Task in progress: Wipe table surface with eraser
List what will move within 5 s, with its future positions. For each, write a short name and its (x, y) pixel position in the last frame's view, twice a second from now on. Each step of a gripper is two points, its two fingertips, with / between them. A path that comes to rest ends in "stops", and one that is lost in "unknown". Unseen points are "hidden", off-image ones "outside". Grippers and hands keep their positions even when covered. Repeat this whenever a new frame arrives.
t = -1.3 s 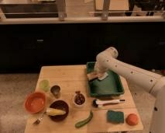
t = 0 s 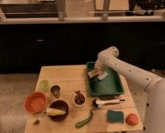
wooden eraser with black felt: (94, 74) (94, 74) (91, 75) (86, 77) (79, 81) (76, 84) (75, 85) (73, 84) (70, 83) (70, 86) (73, 84)
robot's right gripper: (97, 70)/(96, 69) (97, 70)/(96, 69) (97, 70)/(96, 69) (88, 72)/(88, 71) (81, 75)/(81, 74) (75, 79)/(74, 78) (75, 80)/(74, 79) (75, 77)/(74, 77) (70, 76)/(69, 76) (70, 80)/(69, 80) (74, 78)/(73, 77)

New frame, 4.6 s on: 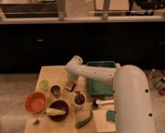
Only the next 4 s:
wooden eraser with black felt: (70, 87) (74, 83) (71, 83) (71, 84) (73, 86) (72, 84) (72, 83) (73, 84) (74, 85)
robot's right gripper: (71, 80)/(70, 80) (74, 77)/(74, 77) (72, 75)/(71, 74) (70, 78)/(69, 77) (74, 79)/(73, 79) (76, 76)/(76, 76) (72, 76)/(71, 76) (70, 81)/(69, 80) (75, 80)/(74, 79)

